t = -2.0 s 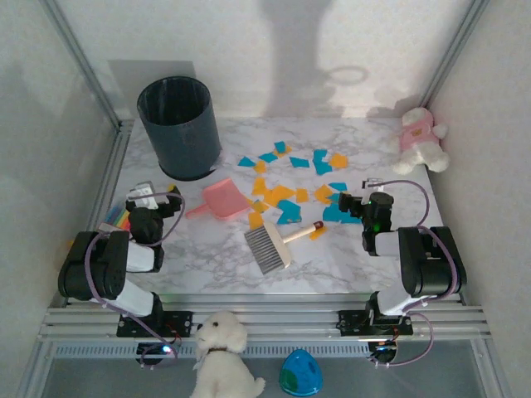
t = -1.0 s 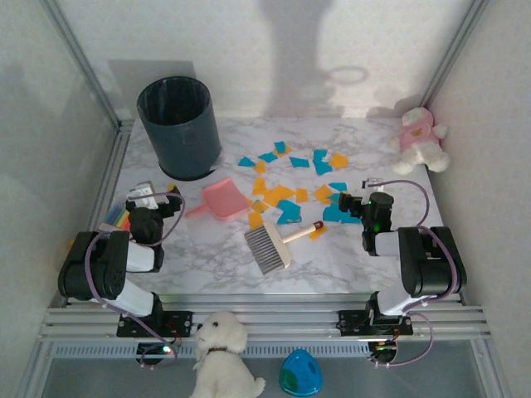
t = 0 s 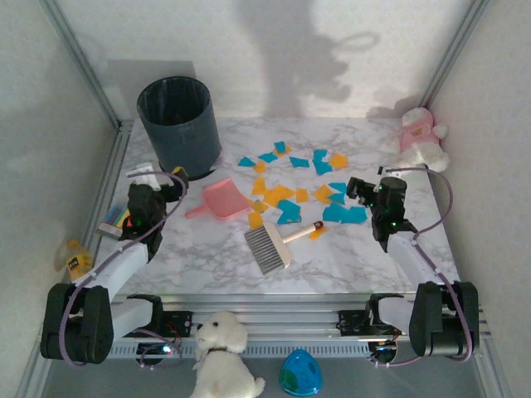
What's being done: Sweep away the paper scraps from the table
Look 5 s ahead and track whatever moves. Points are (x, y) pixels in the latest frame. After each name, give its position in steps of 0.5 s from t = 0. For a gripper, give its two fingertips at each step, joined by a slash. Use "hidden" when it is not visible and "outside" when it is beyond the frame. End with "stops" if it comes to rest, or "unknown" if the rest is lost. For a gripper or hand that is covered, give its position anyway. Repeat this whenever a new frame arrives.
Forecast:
beige hand brush: (277, 244) (277, 244) (277, 244) (277, 244) (277, 244) (277, 244) (278, 244) (285, 230) (288, 227) (290, 225) (292, 223)
robot's left gripper: (148, 177)/(177, 169) (215, 188)/(241, 194) (266, 207)/(280, 218) (286, 220)/(294, 231) (289, 229)/(295, 239) (288, 236)/(293, 245) (289, 237)/(291, 241) (293, 219)/(295, 223) (295, 211)/(297, 215) (299, 210)/(301, 213) (301, 207)/(303, 210)
robot's right gripper: (356, 180)/(384, 188) (343, 199)/(368, 208) (339, 205)/(364, 214) (340, 208)/(365, 218) (341, 209)/(367, 219) (342, 210)/(368, 220) (343, 210)/(368, 220) (333, 203)/(354, 214) (328, 190)/(337, 197) (318, 187)/(325, 193) (304, 191)/(310, 195)

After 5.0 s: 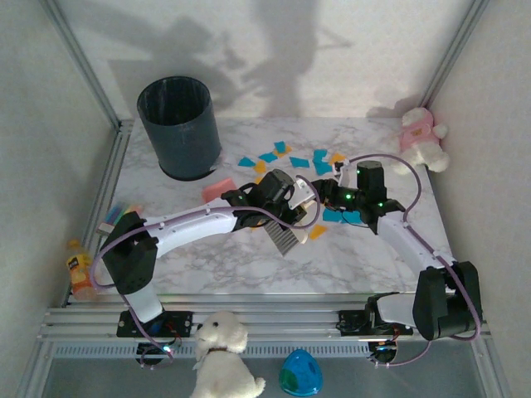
beige hand brush: (292, 223) (292, 222) (295, 219) (305, 209) (315, 210) (320, 211) (320, 212) (320, 214) stops
robot's left gripper: (301, 207)/(303, 210) (299, 205)/(302, 209) (294, 199)/(305, 212) (257, 176)/(275, 190) (218, 181)/(234, 194) (190, 189)/(206, 201) (191, 201)/(204, 214) (193, 206)/(205, 217) (196, 210)/(205, 219) (198, 210)/(206, 218) (199, 214)/(204, 218)
robot's right gripper: (304, 191)/(310, 195) (300, 191)/(305, 194) (304, 189)/(308, 191) (319, 183)/(323, 186) (332, 186)/(336, 188) (334, 187)/(338, 189) stops

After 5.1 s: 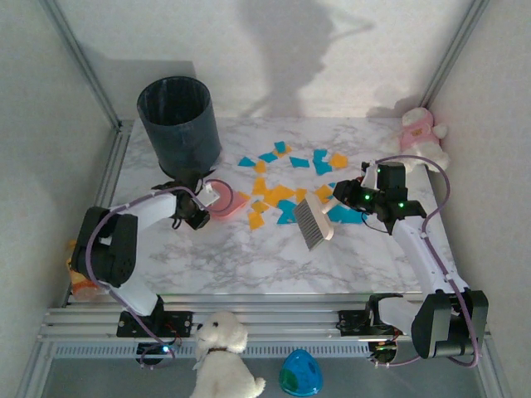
beige hand brush: (321, 216) (321, 216) (321, 214) (321, 211) (308, 212) (295, 213) (281, 214) (304, 217) (313, 212) (327, 213) (338, 216)
pink dustpan: (219, 202) (221, 197) (233, 194) (246, 192) (243, 190) (240, 189) (237, 188) (252, 201) (259, 227) (260, 239) (260, 245)
orange paper scrap: (256, 220) (256, 220) (256, 220) (256, 220) (257, 222) (259, 224) (261, 226) (287, 231) (291, 230) stops
orange paper scrap: (260, 206) (260, 206) (260, 206) (260, 206) hidden hidden hidden hidden (295, 211) stops
blue paper scrap: (289, 211) (289, 211) (289, 211) (289, 211) (289, 212) (290, 212) (290, 212) (297, 208) (302, 206) (305, 206) (306, 206)
robot's left gripper: (198, 215)/(203, 220) (198, 212)/(203, 216) (209, 202)/(214, 206) (220, 207)/(225, 212) (213, 206)/(219, 210) (210, 205)/(216, 210) (213, 207)/(218, 212) (225, 217)/(230, 222) (231, 237)/(234, 244) (233, 245)/(236, 251) (233, 249)/(235, 256)
robot's right gripper: (334, 190)/(339, 193) (334, 190)/(339, 193) (334, 189)/(339, 191) (334, 186)/(339, 189) (316, 181)/(320, 184) (282, 174)/(286, 176) (291, 186)/(296, 188) (310, 190)/(316, 191) (318, 184)/(324, 185) (333, 191)/(340, 191) (338, 194)/(345, 194)

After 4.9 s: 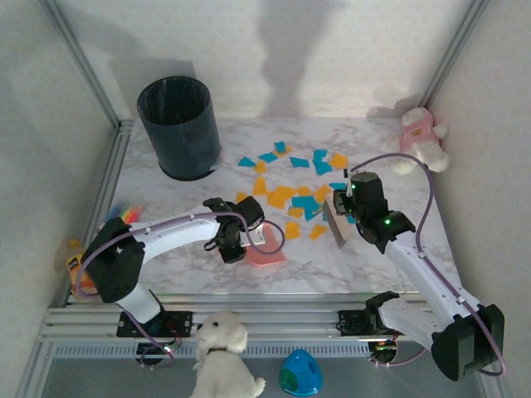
beige hand brush: (339, 215) (335, 221) (322, 221) (313, 224) (316, 223) (327, 220) (318, 222) (309, 224) (303, 224) (309, 216) (315, 207)
pink dustpan: (260, 245) (263, 245) (265, 244) (266, 243) (266, 242) (266, 242) (268, 242) (269, 243) (270, 242) (270, 239) (269, 236)
orange paper scrap: (292, 230) (292, 230) (292, 230) (287, 233) (285, 234) (285, 234) (284, 234) (283, 234) (282, 234) (280, 232) (279, 230)
orange paper scrap: (318, 231) (318, 231) (316, 234) (308, 236) (305, 237) (305, 237) (300, 238) (295, 240) (290, 240) (286, 236) (281, 233)
robot's left gripper: (233, 250)/(235, 256) (235, 248)/(237, 255) (237, 248)/(239, 254) (238, 247)/(241, 253) (239, 247)/(241, 253) (239, 247)/(241, 253) (241, 249)/(243, 255) (242, 249)/(245, 255) (244, 248)/(246, 254) (244, 245)/(247, 251) (242, 242)/(245, 248)
robot's right gripper: (339, 193)/(346, 192) (332, 199)/(339, 198) (316, 200)/(323, 199) (306, 204)/(312, 202) (306, 203)/(312, 201) (323, 199)/(330, 197) (318, 207)/(325, 205) (305, 206)/(312, 205) (298, 207)/(304, 206) (302, 205)/(308, 204) (313, 186)/(320, 185)

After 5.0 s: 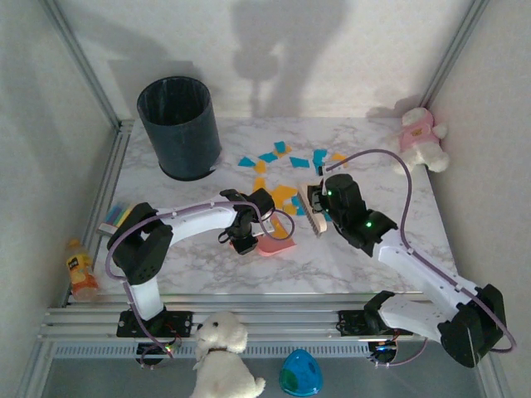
beige hand brush: (315, 207) (319, 203) (316, 208) (319, 211) (322, 213) (322, 217) (316, 221) (310, 225) (310, 224) (314, 218) (319, 213)
orange paper scrap: (279, 230) (279, 230) (279, 230) (278, 230) (278, 230) (277, 231) (273, 233) (270, 234) (268, 235) stops
orange paper scrap: (290, 209) (290, 209) (290, 209) (287, 213) (284, 218) (281, 221) (278, 221) stops
blue paper scrap: (302, 204) (302, 204) (301, 206) (301, 212) (301, 218) (299, 222) (292, 224) (286, 226) (282, 227) (281, 229) (279, 231)
orange paper scrap: (304, 190) (304, 190) (304, 192) (304, 197) (304, 202) (304, 205) hidden hidden hidden hidden (303, 206)
robot's right gripper: (313, 186)/(320, 185) (311, 180)/(318, 178) (309, 186)/(315, 185) (307, 199)/(314, 197) (310, 197)/(317, 195) (320, 192)/(327, 191) (314, 198)/(320, 197) (302, 204)/(308, 202) (298, 205)/(304, 203) (307, 197)/(313, 196) (315, 188)/(322, 187)

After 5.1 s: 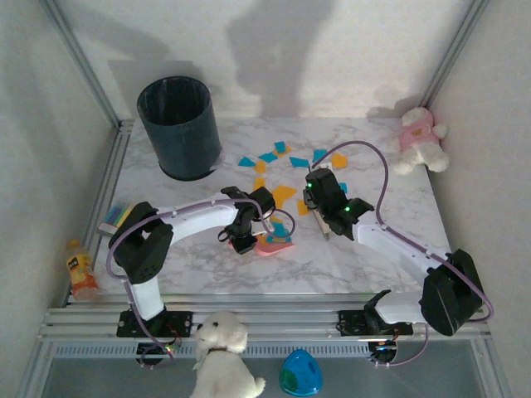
beige hand brush: (319, 211) (313, 213) (312, 219) (314, 221) (315, 222) (306, 224) (298, 226) (297, 226) (302, 224) (313, 219) (321, 219)
pink dustpan: (267, 236) (267, 236) (267, 236) (267, 236) (267, 236) (267, 236) (267, 236) (267, 236) (267, 236) (270, 229) (272, 220)
orange paper scrap: (264, 237) (264, 237) (264, 237) (264, 237) (264, 237) (264, 237) (262, 240) (261, 240) (261, 240) (263, 233) (265, 223)
orange paper scrap: (276, 238) (276, 238) (276, 238) (276, 238) (276, 238) (276, 238) (272, 239) (271, 240) (272, 239) (272, 234) (273, 227)
blue paper scrap: (279, 231) (279, 231) (279, 231) (279, 231) (279, 231) (279, 231) (275, 236) (275, 237) (275, 236) (278, 229) (280, 217)
orange paper scrap: (303, 206) (300, 211) (292, 219) (288, 223) (287, 223) (286, 224) (279, 227) (278, 228) (278, 227) (279, 218) (280, 206)
robot's left gripper: (240, 242)/(243, 248) (241, 242)/(244, 248) (241, 242)/(244, 248) (241, 242)/(244, 248) (241, 242)/(244, 247) (241, 242)/(244, 248) (241, 242)/(244, 248) (241, 242)/(244, 248) (242, 241)/(245, 247) (243, 236)/(247, 242) (244, 218)/(248, 223)
robot's right gripper: (313, 188)/(320, 187) (304, 192)/(311, 190) (302, 202)/(309, 199) (307, 199)/(314, 197) (311, 199)/(318, 198) (299, 201)/(306, 199) (290, 203)/(297, 202) (290, 202)/(297, 201) (297, 200)/(304, 199) (313, 196)/(320, 196) (320, 198)/(327, 198)

